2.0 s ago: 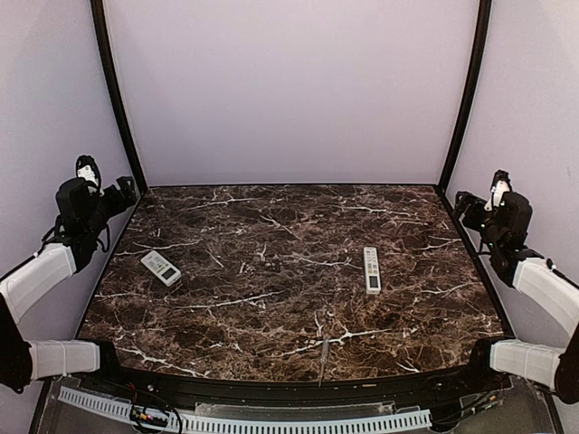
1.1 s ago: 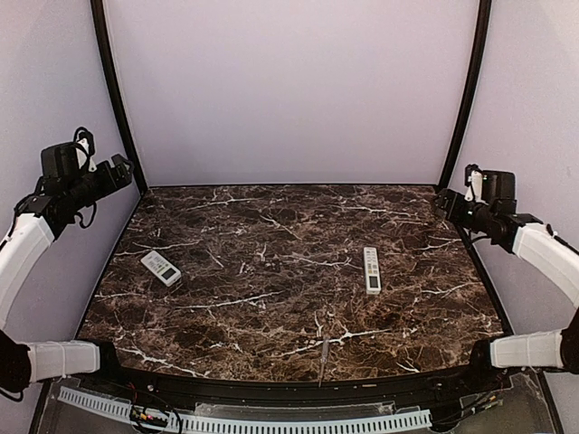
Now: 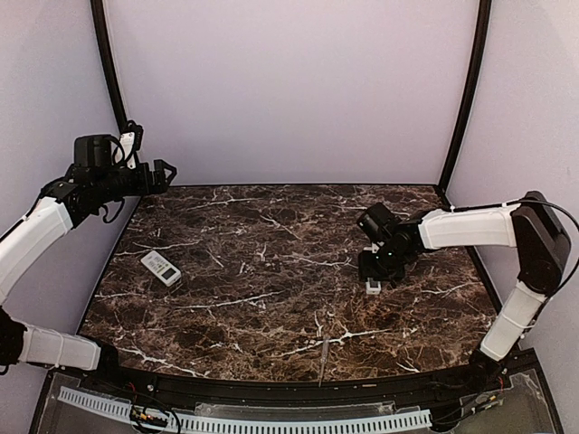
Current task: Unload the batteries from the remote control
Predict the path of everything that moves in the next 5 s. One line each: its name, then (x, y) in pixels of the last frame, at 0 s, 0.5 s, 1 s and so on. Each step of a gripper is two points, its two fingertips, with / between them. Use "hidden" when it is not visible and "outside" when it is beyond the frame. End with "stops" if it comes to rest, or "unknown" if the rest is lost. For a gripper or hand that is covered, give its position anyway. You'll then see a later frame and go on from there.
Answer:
long white remote control: (372, 269) (372, 269) (362, 262) (349, 251) (294, 203) (283, 212) (282, 215) (281, 214) (270, 213) (260, 213) (260, 213)
robot's left gripper: (146, 173)/(176, 171) (145, 173)/(176, 171) (145, 173)/(176, 171) (162, 175)/(187, 175) (235, 189)/(242, 198) (269, 195)/(268, 196) (273, 194)/(272, 190) (272, 192)/(272, 189) (254, 193)/(256, 184) (244, 205)/(247, 194) (242, 206)/(244, 194)
robot's right gripper: (360, 276)/(382, 276) (365, 281)/(383, 280) (366, 282)/(378, 282) (346, 259)/(357, 259) (304, 225)/(307, 224) (296, 234)/(295, 234) (295, 238)/(295, 237) (295, 234)/(296, 233) (302, 209)/(315, 201) (286, 218)/(305, 204) (276, 231)/(294, 217)

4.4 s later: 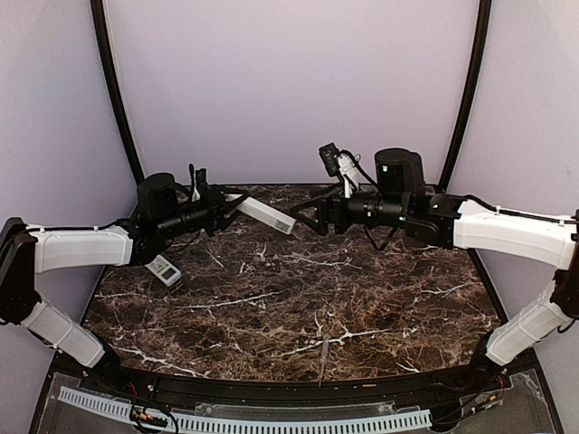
long white remote control: (261, 212) (260, 213) (259, 214) (258, 214) (264, 211) (303, 189) (294, 211) (281, 216) (278, 222) stops
white battery cover: (242, 203) (241, 204) (240, 205) (239, 205) (245, 202) (285, 177) (272, 204) (258, 211) (255, 217) stops
robot's left gripper: (245, 205)/(247, 194) (242, 206)/(244, 194) (242, 207)/(244, 195) (244, 209)/(246, 197) (241, 213)/(244, 194) (210, 176)/(225, 167) (245, 204)/(254, 212) (255, 210)/(259, 216) (257, 212)/(260, 215) (257, 217)/(257, 218) (256, 217)/(258, 222)
robot's right gripper: (291, 212)/(310, 199) (276, 234)/(294, 219) (276, 220)/(288, 208) (270, 228)/(277, 220) (273, 225)/(276, 222) (313, 198)/(316, 197) (306, 222)/(307, 222) (293, 224)/(294, 224) (292, 229)/(293, 228) stops

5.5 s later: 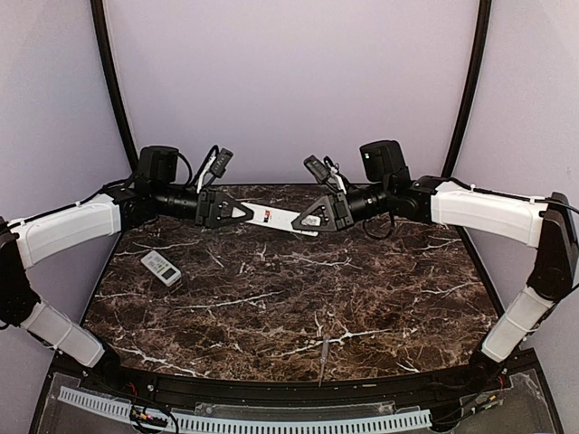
long white remote control: (280, 219) (280, 218) (288, 216) (297, 212) (303, 209) (309, 207) (310, 207) (318, 209) (314, 223) (305, 248) (299, 265)
white battery cover: (248, 213) (242, 210) (239, 205) (244, 219) (251, 239) (259, 256) (262, 269) (261, 277) stops
robot's left gripper: (249, 212)/(251, 215) (243, 206)/(243, 207) (238, 201)/(238, 201) (208, 177)/(208, 177) (240, 233)/(241, 233) (258, 251)/(260, 251) (255, 257)/(260, 256) (244, 248)/(256, 248) (241, 201)/(253, 204) (256, 215)/(264, 224) (260, 228)/(269, 234)
robot's right gripper: (293, 227)/(294, 227) (295, 226)/(296, 226) (303, 223)/(304, 223) (321, 212)/(323, 213) (321, 215)/(323, 215) (319, 216)/(322, 216) (320, 216)/(323, 216) (326, 217)/(329, 217) (325, 232)/(328, 232) (314, 269)/(316, 269) (304, 285)/(306, 286)

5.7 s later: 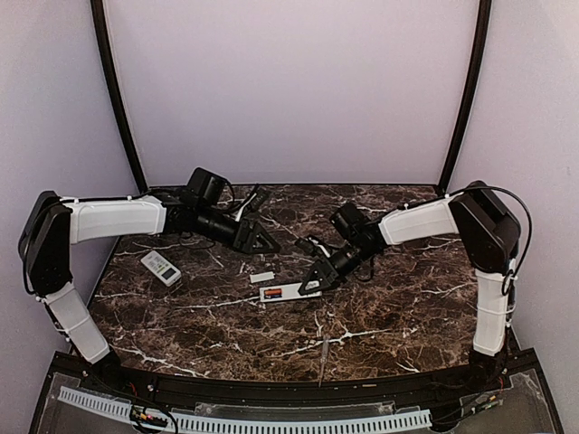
robot's left gripper: (268, 248)/(279, 250) (270, 256)/(282, 256) (272, 263)/(284, 263) (270, 266)/(284, 265) (272, 274)/(286, 273) (274, 285)/(287, 285) (277, 295)/(290, 296) (278, 310)/(291, 308) (272, 301)/(287, 300) (248, 255)/(265, 252) (206, 201)/(222, 198)
robot's right gripper: (301, 293)/(304, 293) (305, 291)/(312, 293) (314, 280)/(330, 280) (323, 273)/(341, 277) (309, 293)/(328, 299) (309, 298)/(327, 304) (300, 285)/(318, 291) (285, 273)/(302, 279) (289, 270)/(307, 275) (319, 289)/(341, 290) (318, 332)/(337, 332)

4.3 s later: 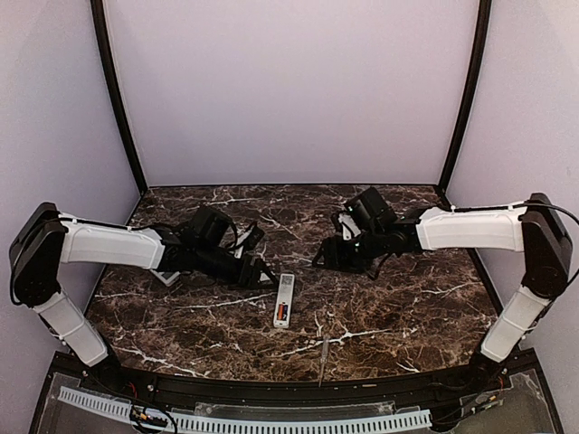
clear-handled screwdriver: (323, 360) (323, 360) (323, 360) (323, 360) (315, 322) (302, 263) (291, 214) (287, 197) (289, 203) (291, 215) (293, 241)
robot's left gripper: (260, 285)/(277, 283) (209, 196)/(226, 191) (203, 202)/(219, 200) (202, 202)/(218, 199) (202, 203)/(218, 200) (218, 200)/(229, 204) (265, 231)/(270, 233) (284, 227)/(284, 227) (286, 227)/(286, 227) (285, 244)/(285, 244) (283, 269)/(282, 269)
robot's right gripper: (313, 265)/(333, 268) (320, 326)/(339, 326) (319, 336)/(337, 337) (318, 341)/(332, 341) (324, 342)/(329, 342) (307, 255)/(311, 256) (292, 183)/(294, 183) (289, 182)/(291, 182) (290, 183)/(292, 183) (301, 203)/(314, 204) (303, 226)/(307, 224)

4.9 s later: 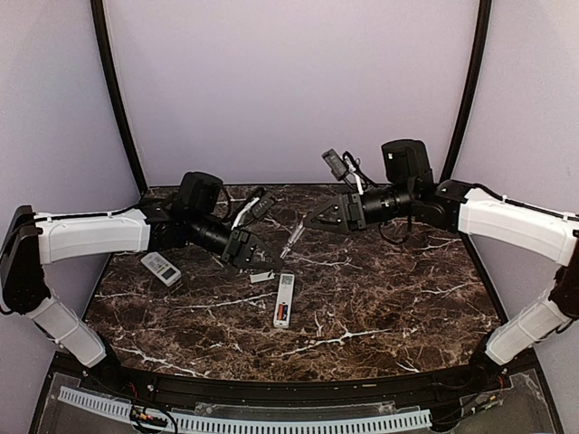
clear-handled screwdriver: (293, 240) (292, 249) (292, 251) (294, 248) (326, 229) (338, 230) (343, 232) (346, 234) (350, 232) (355, 230) (347, 243)
robot's left gripper: (282, 265)/(282, 266) (283, 271)/(283, 272) (285, 271)/(284, 272) (286, 269)/(286, 270) (270, 254)/(284, 252) (270, 275)/(288, 271) (275, 275)/(293, 271) (282, 277)/(299, 274) (293, 282)/(309, 281) (312, 292)/(325, 295) (286, 270)/(301, 270)
robot's right gripper: (305, 223)/(310, 220) (302, 235)/(303, 233) (300, 238)/(301, 237) (299, 232)/(299, 232) (332, 213)/(335, 212) (349, 217)/(353, 217) (351, 218)/(354, 218) (354, 219)/(357, 219) (357, 218)/(361, 218) (365, 216)/(369, 216) (365, 230)/(368, 230)

